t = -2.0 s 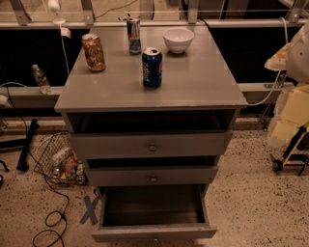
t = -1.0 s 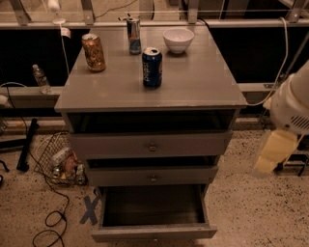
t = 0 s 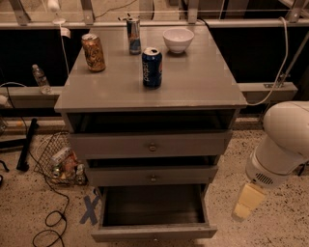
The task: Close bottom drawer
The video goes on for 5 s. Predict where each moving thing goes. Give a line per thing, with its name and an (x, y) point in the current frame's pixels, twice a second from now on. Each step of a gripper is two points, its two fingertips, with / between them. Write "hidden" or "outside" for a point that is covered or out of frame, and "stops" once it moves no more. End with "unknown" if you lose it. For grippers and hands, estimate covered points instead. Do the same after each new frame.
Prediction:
robot gripper with yellow padded fingers: (237, 219)/(255, 163) (233, 223)/(252, 170) (224, 238)/(244, 192) (219, 243)/(240, 199) (214, 245)/(235, 206) (209, 245)/(228, 212) (203, 245)/(221, 219) (198, 245)/(217, 223) (196, 245)/(215, 223) (194, 245)/(213, 224) (191, 245)/(211, 222)

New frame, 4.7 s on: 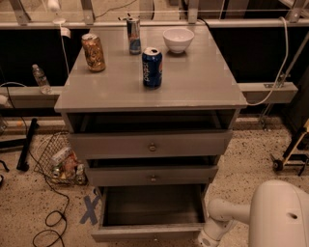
gray wooden drawer with knob: (154, 213) (154, 213) (154, 213) (154, 213) (154, 209) (154, 204) (154, 201) (154, 199) (153, 196) (153, 192) (153, 190)
robot gripper with yellow padded fingers: (193, 245)/(212, 224) (190, 245)/(210, 221) (187, 245)/(207, 219) (184, 245)/(204, 214) (184, 238)/(203, 209) (184, 232)/(203, 204) (183, 227)/(202, 200) (183, 224)/(201, 197) (182, 218)/(200, 192) (181, 212)/(198, 188) (180, 209)/(196, 185)

